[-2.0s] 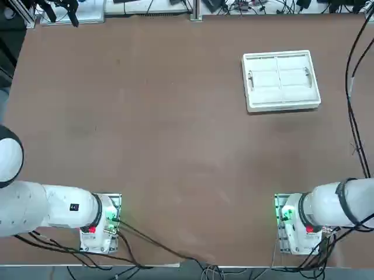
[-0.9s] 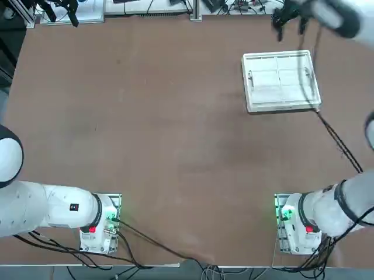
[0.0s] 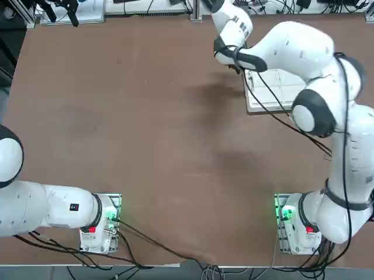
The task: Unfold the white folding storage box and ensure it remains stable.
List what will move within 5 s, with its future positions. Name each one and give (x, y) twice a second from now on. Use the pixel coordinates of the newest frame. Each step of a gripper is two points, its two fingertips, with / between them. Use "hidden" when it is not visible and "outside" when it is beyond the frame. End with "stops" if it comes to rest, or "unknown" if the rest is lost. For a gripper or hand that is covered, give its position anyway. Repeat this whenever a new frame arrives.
white folding storage box: (281, 81) (281, 81) (281, 81) (281, 81) (281, 81) (281, 81) (282, 80) (283, 79) (285, 75) (287, 71) (289, 67)
right gripper: (238, 74)/(254, 69) (241, 79)/(255, 73) (241, 82)/(254, 77) (241, 83)/(253, 78) (244, 83)/(252, 79) (246, 82)/(251, 80) (247, 79)/(251, 78) (248, 76)/(252, 75) (252, 69)/(256, 67) (254, 61)/(258, 59) (256, 53)/(259, 51)

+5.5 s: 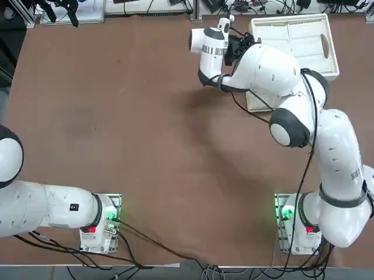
right gripper: (257, 45)/(260, 43) (258, 48)/(260, 45) (258, 51)/(261, 48) (258, 51)/(261, 48) (259, 48)/(262, 44) (259, 48)/(262, 44) (259, 48)/(262, 42) (257, 51)/(261, 34) (256, 43)/(263, 24) (264, 35)/(272, 24) (270, 36)/(276, 35)

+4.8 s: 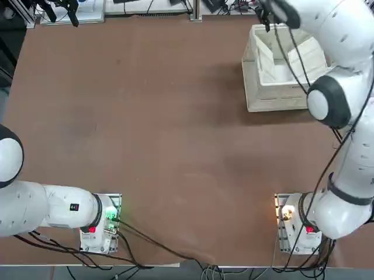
right gripper: (268, 32)/(277, 24) (269, 44)/(274, 43) (265, 56)/(268, 59) (259, 60)/(261, 65) (258, 58)/(259, 62) (261, 65)/(265, 69) (291, 75)/(295, 76) (308, 79)/(312, 79) (311, 76)/(315, 76) (314, 73)/(318, 72) (320, 50)/(329, 49)

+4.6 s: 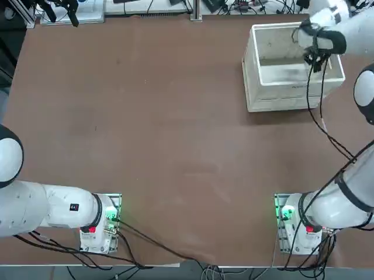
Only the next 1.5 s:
right gripper: (314, 72)/(319, 71) (321, 43)/(332, 41) outside outside

